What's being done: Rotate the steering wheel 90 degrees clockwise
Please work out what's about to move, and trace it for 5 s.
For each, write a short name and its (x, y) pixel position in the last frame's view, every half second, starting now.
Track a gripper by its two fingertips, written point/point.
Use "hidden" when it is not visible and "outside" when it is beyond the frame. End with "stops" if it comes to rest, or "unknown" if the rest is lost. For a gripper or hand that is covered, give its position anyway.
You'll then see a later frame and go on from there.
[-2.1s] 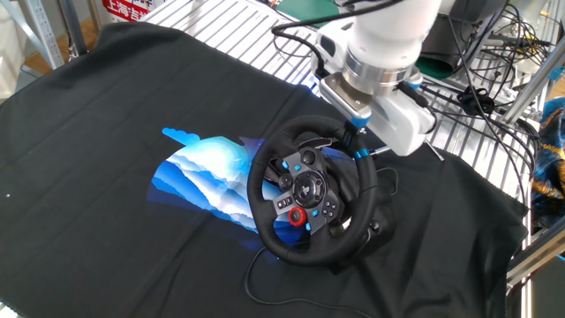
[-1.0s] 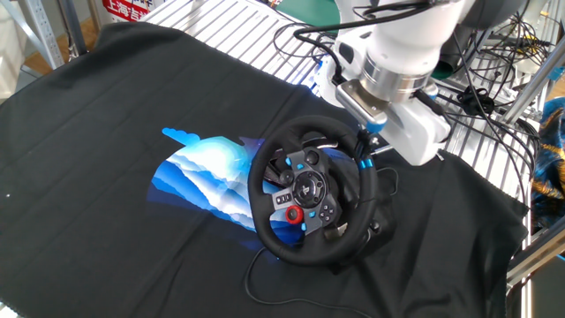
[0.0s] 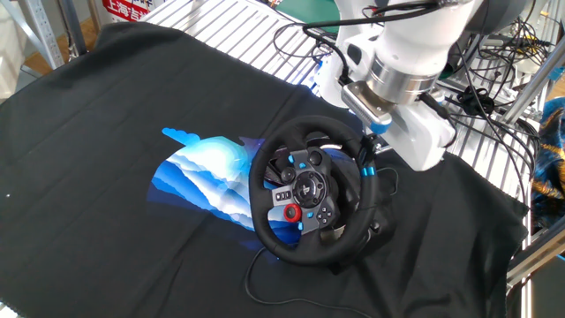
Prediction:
gripper: (363, 159)/(363, 159) (365, 162)/(365, 162) (368, 166)/(368, 166) (371, 169)/(371, 169) (374, 172)/(374, 172) (376, 174)/(376, 174) (377, 178)/(377, 178) (379, 184)/(379, 184) (367, 193)/(367, 193) (361, 201)/(361, 201) (366, 195)/(366, 195)

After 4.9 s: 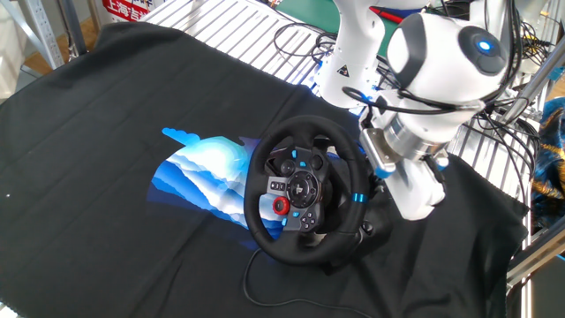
gripper: (365, 196)/(365, 196) (371, 192)/(371, 192) (375, 185)/(375, 185) (381, 173)/(381, 173) (386, 159)/(386, 159) (385, 159)/(385, 159) (381, 165)/(381, 165) (375, 170)/(375, 170) (368, 174)/(368, 174) (360, 174)/(360, 174) (359, 174)/(359, 174)

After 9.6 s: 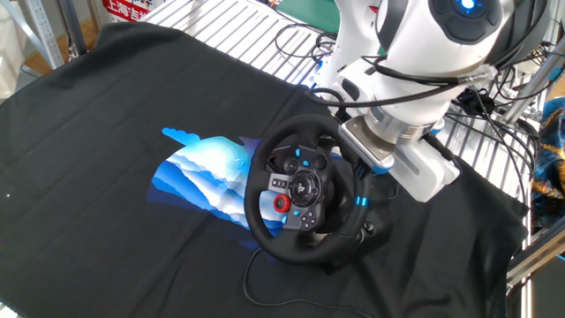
gripper: (360, 173)/(360, 173) (362, 179)/(362, 180) (361, 186)/(361, 186) (359, 190)/(359, 190) (369, 184)/(369, 184) (377, 182)/(377, 182) (375, 189)/(375, 189) (374, 195)/(374, 195) (372, 206)/(372, 206) (365, 214)/(365, 214) (360, 216)/(360, 216)

